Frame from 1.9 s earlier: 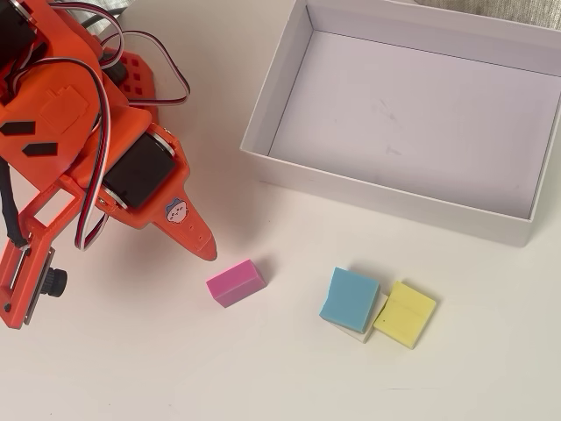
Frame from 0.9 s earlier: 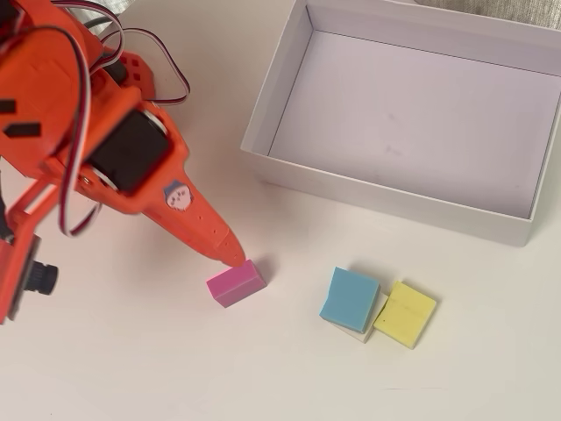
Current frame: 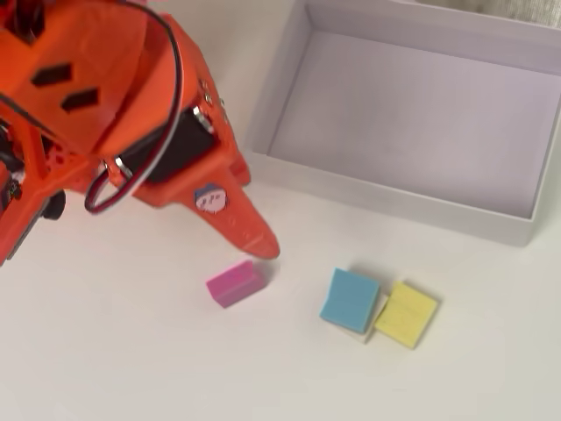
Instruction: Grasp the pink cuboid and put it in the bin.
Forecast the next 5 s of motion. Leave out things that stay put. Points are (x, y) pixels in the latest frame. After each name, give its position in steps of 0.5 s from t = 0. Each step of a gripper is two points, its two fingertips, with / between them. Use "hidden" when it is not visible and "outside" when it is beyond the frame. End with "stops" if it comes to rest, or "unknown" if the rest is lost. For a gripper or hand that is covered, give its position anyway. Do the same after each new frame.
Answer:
pink cuboid: (236, 283) (236, 283) (236, 283) (235, 282) (232, 275) (244, 233) (300, 70) (344, 107) (352, 128) (405, 139) (415, 141)
orange gripper: (276, 256)/(268, 251) (252, 314)/(230, 267) (241, 325)/(218, 266) (244, 320)/(224, 267) (234, 293)/(224, 267) (246, 246)/(233, 227) (304, 58)/(280, 72) (359, 96)/(329, 108) (374, 100)/(325, 145) (292, 90)/(303, 219) (200, 286)/(221, 301)

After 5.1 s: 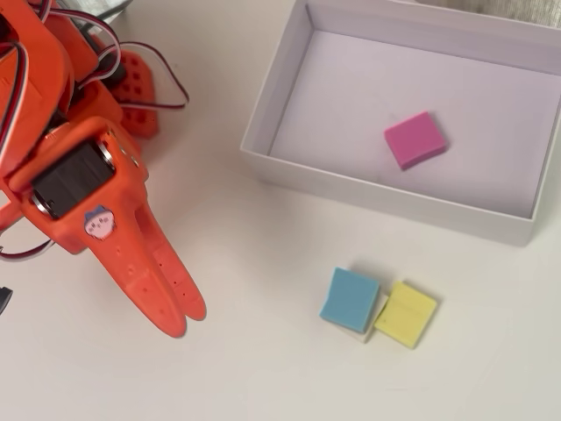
orange gripper: (181, 335)/(202, 318) (208, 296)/(206, 292) (205, 288)/(202, 284) (201, 280)/(199, 276) stops

